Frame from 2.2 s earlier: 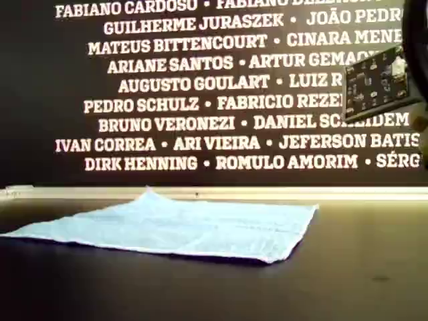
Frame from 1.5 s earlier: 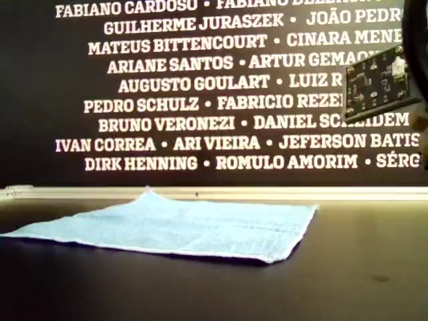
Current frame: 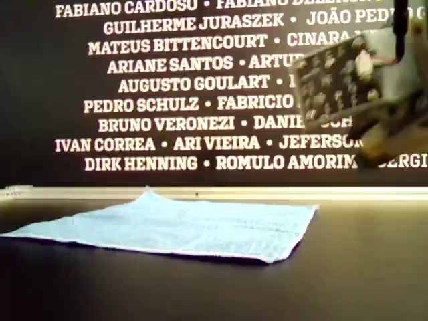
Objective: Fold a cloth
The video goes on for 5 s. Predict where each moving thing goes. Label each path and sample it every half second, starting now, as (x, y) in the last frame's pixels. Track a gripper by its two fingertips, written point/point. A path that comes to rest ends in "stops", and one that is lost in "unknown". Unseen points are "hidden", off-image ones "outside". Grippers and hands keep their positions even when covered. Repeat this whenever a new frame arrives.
light blue cloth: (187, 226) (187, 226) (187, 226) (186, 226) (185, 225) (183, 224) (183, 225) (179, 227) (163, 225) (165, 232) (173, 213)
left gripper: outside outside outside outside (17, 235)/(39, 206) (24, 232)/(39, 210) (22, 230)/(25, 225) (12, 230)/(16, 226) outside outside (9, 183)/(15, 179)
right gripper: (358, 166)/(349, 144) (339, 229)/(330, 207) (304, 229)/(293, 204) (277, 261)/(260, 230) (272, 258)/(250, 229) (265, 252)/(249, 230) (261, 250)/(256, 243) (261, 248)/(256, 241) (298, 243)/(295, 236) (316, 239)/(313, 232) (302, 169)/(298, 162)

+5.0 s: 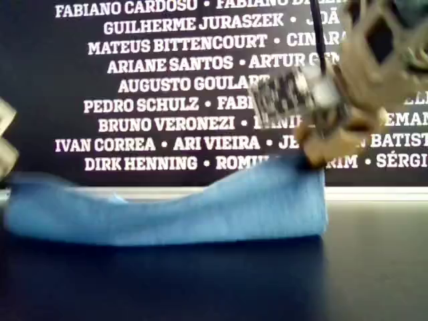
light blue cloth: (173, 213) (182, 203) (196, 202) (203, 204) (202, 205) (199, 209) (194, 215) stops
left gripper: (9, 183)/(15, 179) (46, 172)/(50, 167) (87, 186)/(90, 182) (105, 192)/(109, 188) (102, 198)/(106, 194) (103, 200)/(108, 188) (99, 172)/(107, 148) (90, 131)/(99, 106) outside outside outside
right gripper: (302, 169)/(298, 162) (291, 153)/(287, 147) (294, 160)/(290, 155) (299, 171)/(296, 167) (297, 178)/(294, 174) (297, 181)/(291, 173) (301, 135)/(288, 120) (330, 49)/(320, 30) (374, 62)/(367, 37) (387, 133)/(379, 105) (371, 172)/(363, 143)

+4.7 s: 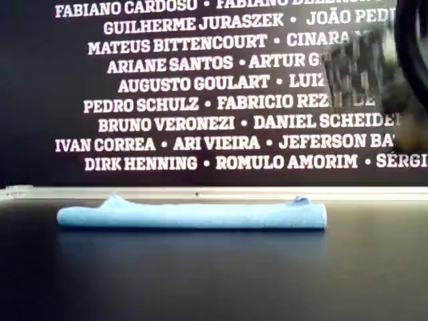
left gripper: outside outside outside (57, 223)/(73, 193) (78, 225)/(90, 197) (84, 225)/(94, 200) (84, 224)/(89, 214) (86, 187)/(93, 176) (82, 191)/(92, 163) (70, 222)/(84, 188) (87, 226)/(98, 192)
right gripper: (391, 156)/(383, 127) (358, 182)/(350, 153) (326, 207)/(317, 180) (302, 228)/(294, 201) (295, 224)/(288, 199) (293, 223)/(287, 200) (292, 223)/(290, 213) stops

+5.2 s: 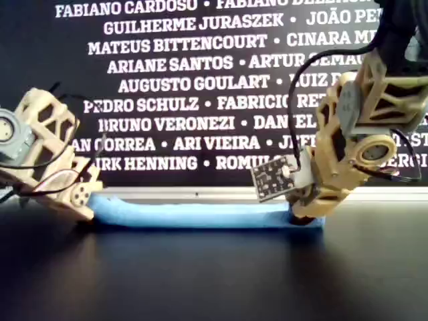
light blue cloth: (202, 215) (202, 215) (203, 215) (195, 217) (186, 220) (185, 231) (181, 236) stops
left gripper: (98, 223)/(107, 190) (98, 223)/(105, 200) (98, 222)/(101, 214) (70, 223)/(73, 216) (41, 225)/(44, 218) (21, 237)/(24, 230) (14, 213)/(25, 194) outside outside outside outside
right gripper: (291, 223)/(289, 215) (292, 223)/(289, 215) (293, 223)/(290, 215) (296, 223)/(293, 216) (298, 224)/(296, 216) (310, 239)/(308, 230) (319, 226)/(313, 208) (327, 185)/(319, 168) (334, 142)/(330, 136) (343, 190)/(336, 177) (332, 246)/(321, 210)

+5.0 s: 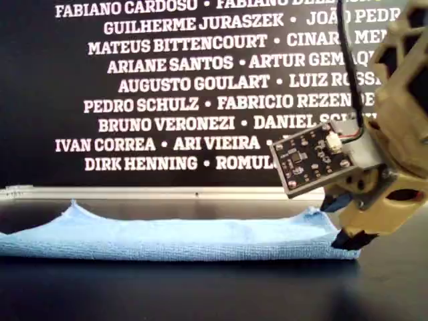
light blue cloth: (178, 237) (178, 237) (178, 237) (175, 238) (160, 236) (136, 227) (93, 232) (81, 233) stops
right gripper: (332, 246)/(321, 210) (328, 253)/(317, 219) (324, 253)/(315, 223) (315, 248)/(313, 233) (270, 229)/(267, 219) (167, 185)/(163, 179) (61, 188)/(57, 182) (26, 193)/(20, 183) (21, 194)/(12, 176) (156, 115)/(148, 95) (311, 78)/(304, 60)

